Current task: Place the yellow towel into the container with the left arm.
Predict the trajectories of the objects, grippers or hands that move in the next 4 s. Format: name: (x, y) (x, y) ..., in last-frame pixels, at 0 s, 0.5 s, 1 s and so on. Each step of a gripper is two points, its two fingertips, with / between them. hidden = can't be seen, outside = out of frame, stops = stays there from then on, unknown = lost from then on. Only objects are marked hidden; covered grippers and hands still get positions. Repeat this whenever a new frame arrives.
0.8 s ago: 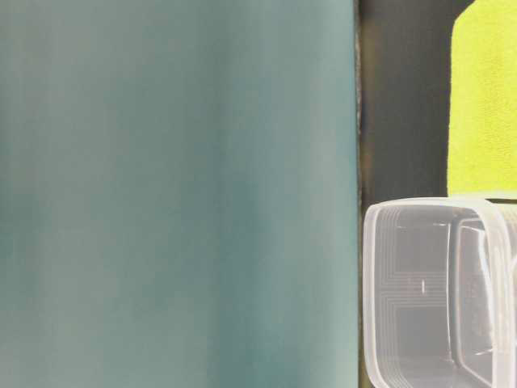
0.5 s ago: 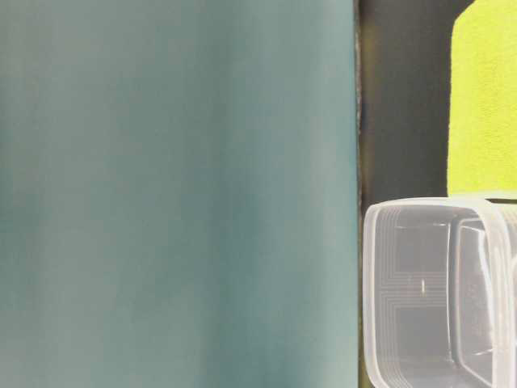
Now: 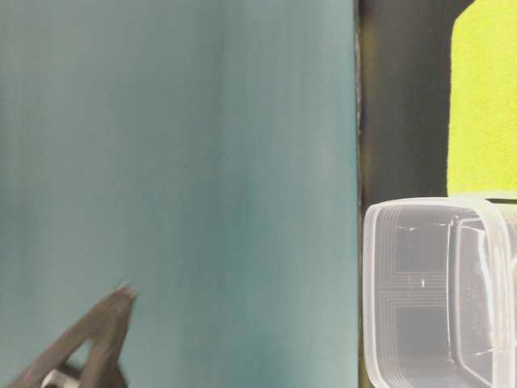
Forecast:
yellow towel: (487, 99) (487, 99) (487, 99) (490, 97) (460, 92) (294, 116) (288, 248) (352, 291) (448, 296)
robot gripper: (133, 293)/(126, 287) (305, 188)/(299, 180) (476, 82)/(471, 74) (515, 76)/(515, 58) (468, 81)/(468, 72) (249, 110)/(246, 103) (252, 256)/(250, 247) (313, 306)/(312, 298) (355, 328)/(329, 298)

